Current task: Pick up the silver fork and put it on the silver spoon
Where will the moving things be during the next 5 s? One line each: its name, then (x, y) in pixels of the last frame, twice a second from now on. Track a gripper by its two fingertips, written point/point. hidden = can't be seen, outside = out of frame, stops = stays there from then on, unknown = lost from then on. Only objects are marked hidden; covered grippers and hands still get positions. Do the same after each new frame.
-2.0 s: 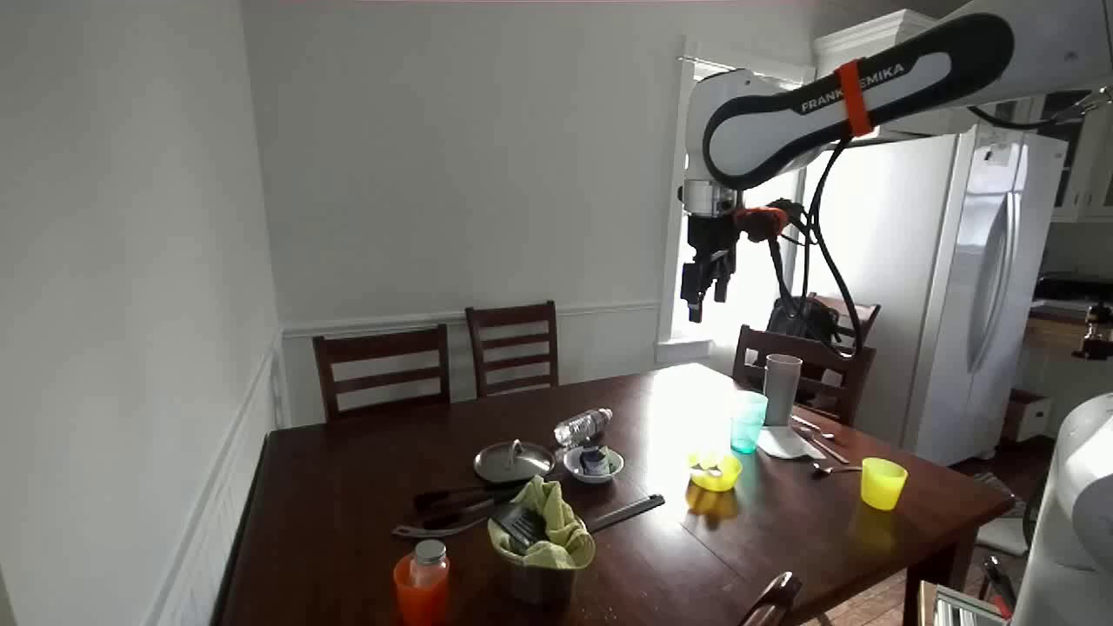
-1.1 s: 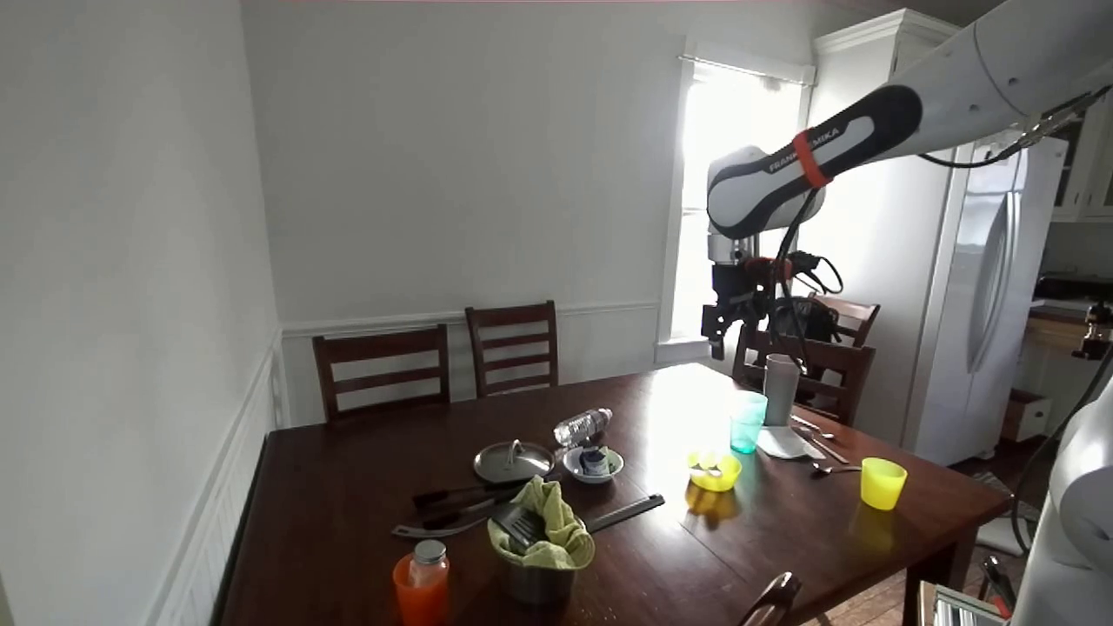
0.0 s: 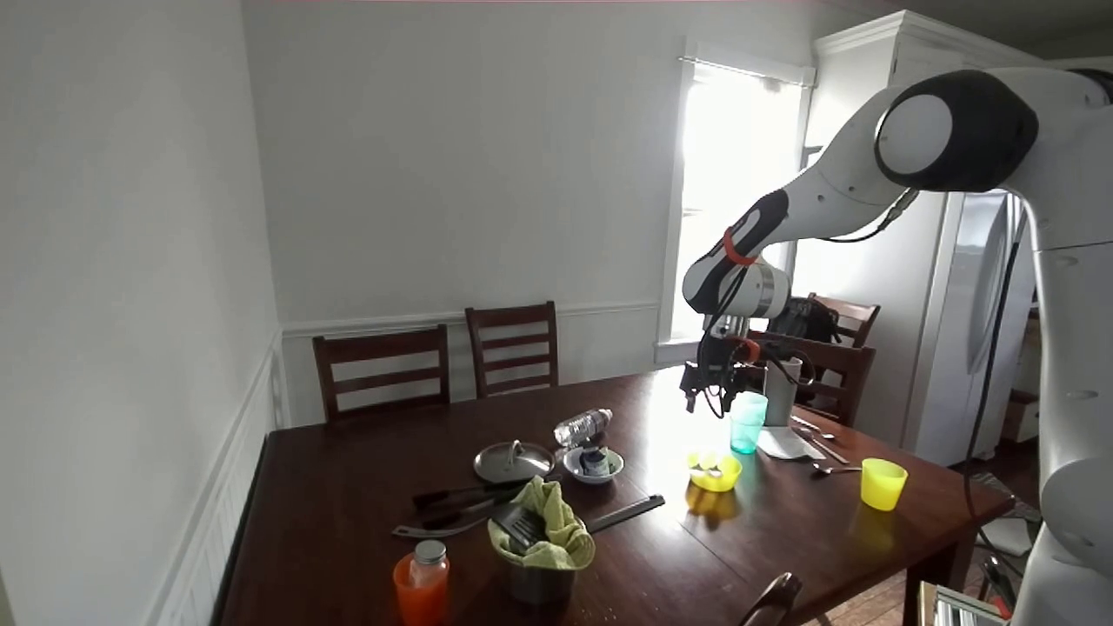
gripper: (725, 410)/(692, 412) (727, 415)/(692, 416) (730, 428)/(693, 428) (729, 438)/(691, 437) (724, 448)/(690, 446) (716, 453)/(696, 453) (717, 454)/(696, 452) (715, 456)/(692, 455) (710, 460)/(697, 459) stops

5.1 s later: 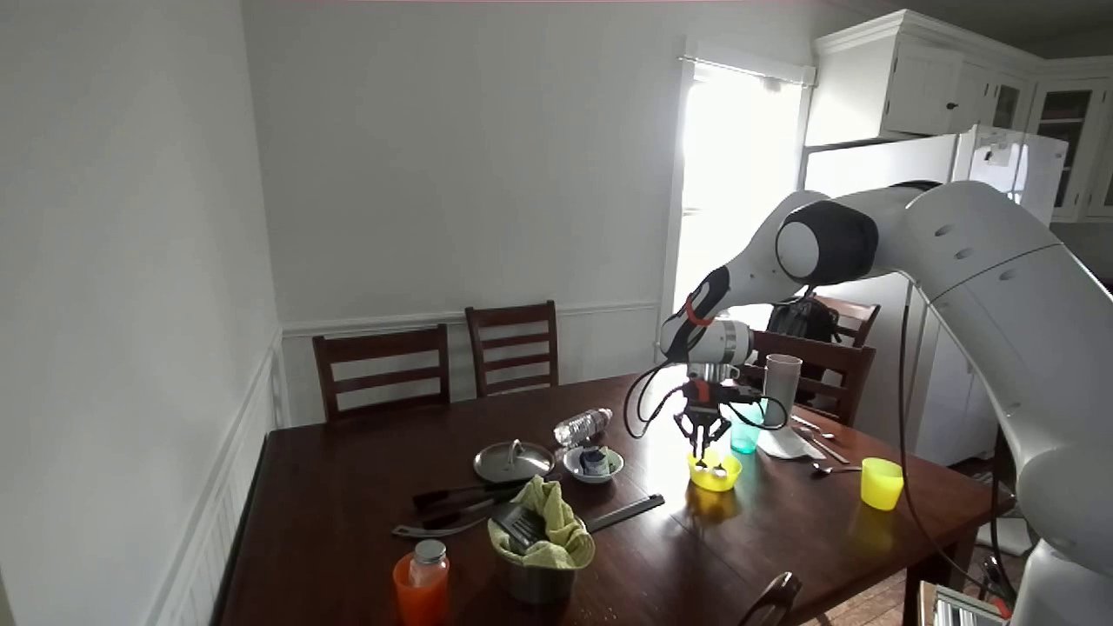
silver fork: (701, 463) (702, 456) (710, 453) (719, 459) stops
gripper: (702, 456)/(697, 456) (702, 450)/(697, 450) (714, 446)/(709, 445) (724, 456)/(719, 455) stops

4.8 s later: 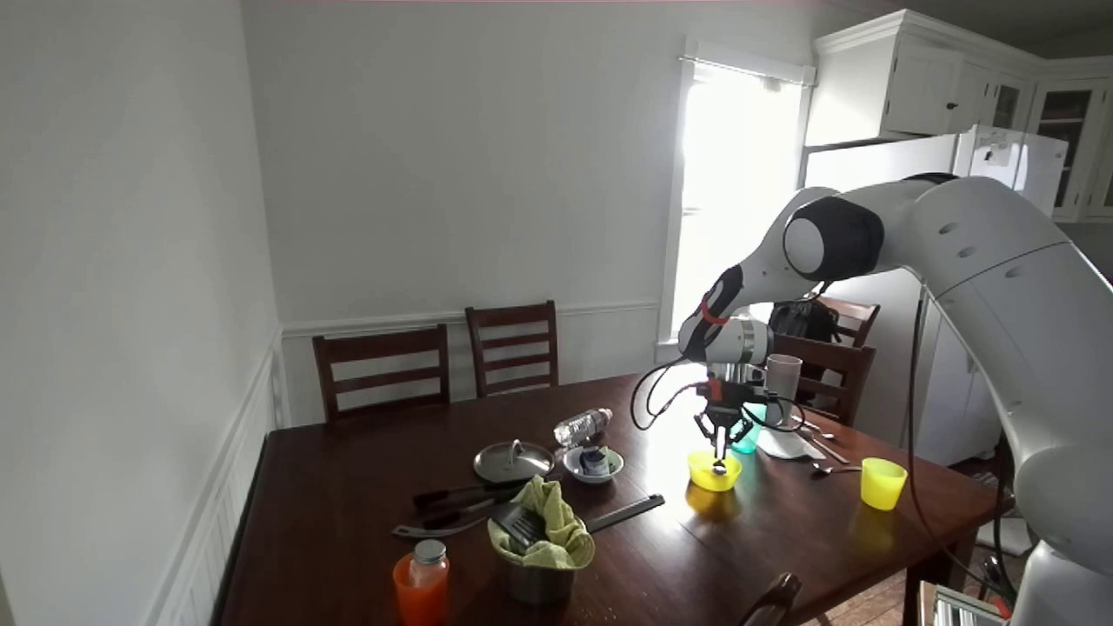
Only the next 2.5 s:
gripper: (724, 458)/(718, 457) (731, 458)/(712, 455) (739, 454)/(703, 449) (734, 432)/(695, 426) (736, 404)/(697, 400) (738, 398)/(699, 395)

